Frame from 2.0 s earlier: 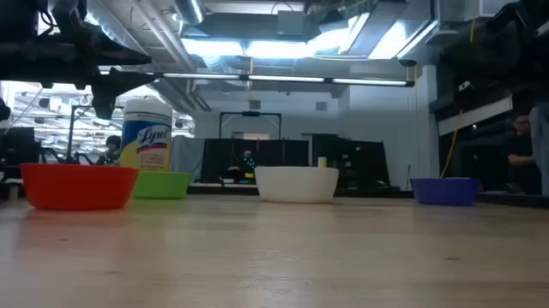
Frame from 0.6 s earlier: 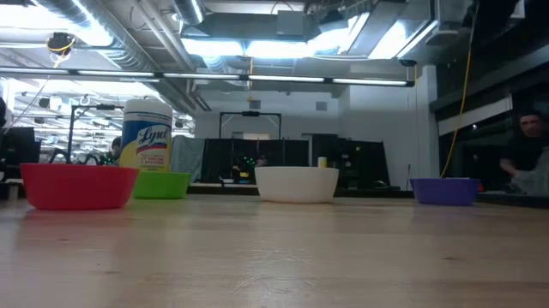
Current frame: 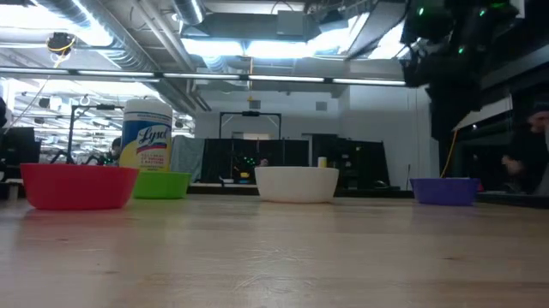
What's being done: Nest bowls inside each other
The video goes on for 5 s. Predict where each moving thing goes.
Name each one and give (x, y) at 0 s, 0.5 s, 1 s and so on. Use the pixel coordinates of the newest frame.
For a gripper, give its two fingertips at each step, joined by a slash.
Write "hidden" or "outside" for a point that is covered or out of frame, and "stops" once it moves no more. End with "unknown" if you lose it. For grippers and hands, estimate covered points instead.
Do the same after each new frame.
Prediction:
purple bowl: (444, 191) (444, 191) (444, 191) (429, 184) (349, 149) (297, 156) (292, 169) hidden hidden hidden hidden
robot's left gripper: outside outside outside outside outside outside outside outside outside outside (147, 81)/(146, 78)
robot's right gripper: (438, 139)/(442, 141) (439, 172)/(442, 172) (434, 180)/(439, 180) (439, 196)/(439, 196) (336, 126)/(336, 126) (288, 152)/(288, 152) (286, 153)/(289, 155) (285, 130)/(287, 131) (336, 1)/(335, 4) (423, 62)/(420, 65) (438, 90)/(435, 92)

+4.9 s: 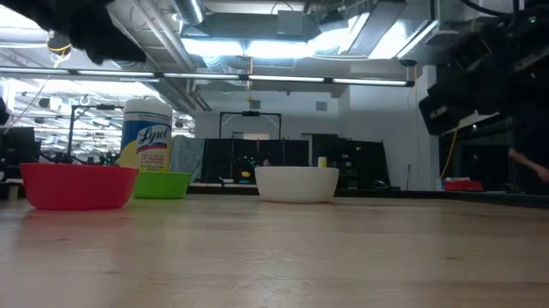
green bowl: (159, 185) (159, 185) (159, 185) (180, 172) (272, 129) (302, 154) hidden hidden hidden hidden hidden
robot's left gripper: (146, 63)/(145, 59) (148, 140)/(148, 138) (170, 170)/(172, 168) (186, 181)/(186, 181) (286, 127)/(286, 127) (302, 160)/(303, 160) (291, 122)/(292, 118) (164, 118)/(164, 113) (84, 134)/(84, 129) (79, 182)/(77, 182) (107, 139)/(109, 139)
robot's right gripper: (436, 88)/(432, 91) (443, 92)/(440, 95) (448, 92)/(445, 95) (456, 89)/(452, 92) (459, 88)/(455, 92) (457, 88)/(453, 92) (458, 88)/(454, 92) (460, 87)/(456, 91) (459, 86)/(455, 90) (459, 86)/(456, 89) (466, 83)/(462, 87)

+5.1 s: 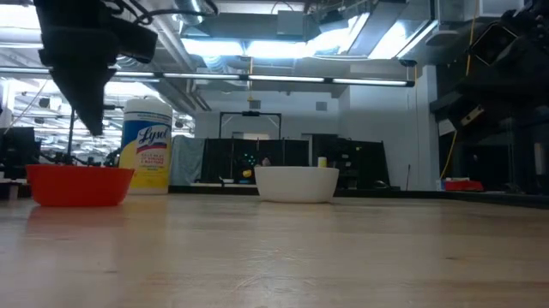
red bowl: (80, 185) (80, 185) (121, 171) (140, 177) (132, 183) (138, 182) (140, 184) (137, 184) (173, 161) (248, 128) (293, 147)
robot's left gripper: (97, 134)/(98, 135) (74, 165)/(75, 165) (88, 160)/(90, 159) (122, 116)/(119, 118) (133, 127)/(132, 126) (128, 162)/(127, 160) (136, 162)/(134, 162) (136, 170)/(134, 171) (141, 193)/(141, 194) (271, 103)/(271, 103) (301, 148)/(301, 148)
robot's right gripper: (465, 84)/(461, 88) (461, 85)/(457, 89) (462, 84)/(458, 88) (458, 80)/(455, 84) (460, 79)/(456, 83) (461, 79)/(457, 83) (460, 80)/(456, 83) (457, 81)/(454, 84) (457, 80)/(454, 84) (452, 80)/(449, 84) (452, 79)/(448, 83)

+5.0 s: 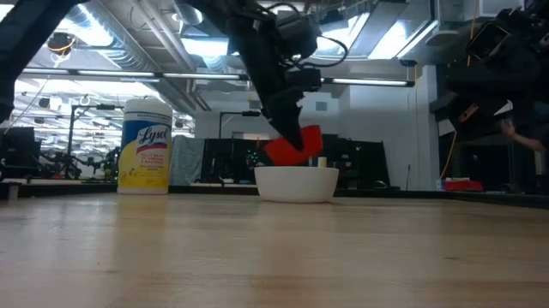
red bowl: (293, 147) (293, 159) (293, 171) (293, 178) (293, 178) (293, 178) (293, 178) (293, 178) (293, 178) hidden hidden
teal bowl: hidden hidden hidden hidden hidden hidden (31, 181) (132, 165) (301, 138) (299, 147) (297, 158)
robot's left gripper: (301, 148)/(301, 148) (300, 153)/(301, 153) (312, 144)/(314, 144) (277, 147)/(277, 147) (43, 82)/(38, 80) outside outside (265, 145)/(265, 145) (287, 150)/(287, 150) (290, 151)/(290, 151) (280, 155)/(284, 154)
robot's right gripper: (452, 79)/(448, 83) (453, 78)/(450, 82) (468, 73)/(464, 77) (486, 70)/(481, 74) (537, 81)/(530, 87) (526, 67)/(520, 73) (518, 69)/(513, 75) (514, 69)/(510, 75) (510, 71)/(505, 76) (511, 65)/(507, 71) (511, 64)/(507, 70)

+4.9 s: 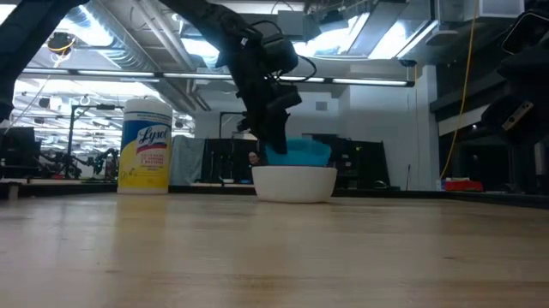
teal bowl: (298, 155) (296, 173) stops
robot's left gripper: (282, 155)/(284, 154) (290, 136)/(294, 135) (223, 34)/(223, 34) (195, 61)/(195, 61) (163, 94)/(163, 94) (171, 94)/(171, 94) (154, 84)/(154, 84) (154, 90)/(154, 89) stops
robot's right gripper: (511, 64)/(506, 70) (508, 33)/(503, 39) (453, 18)/(451, 20) (451, 59)/(450, 59) (444, 94)/(443, 94) (439, 91)/(438, 92) (439, 78)/(438, 79) (435, 76)/(435, 76) (425, 94)/(424, 97) stops

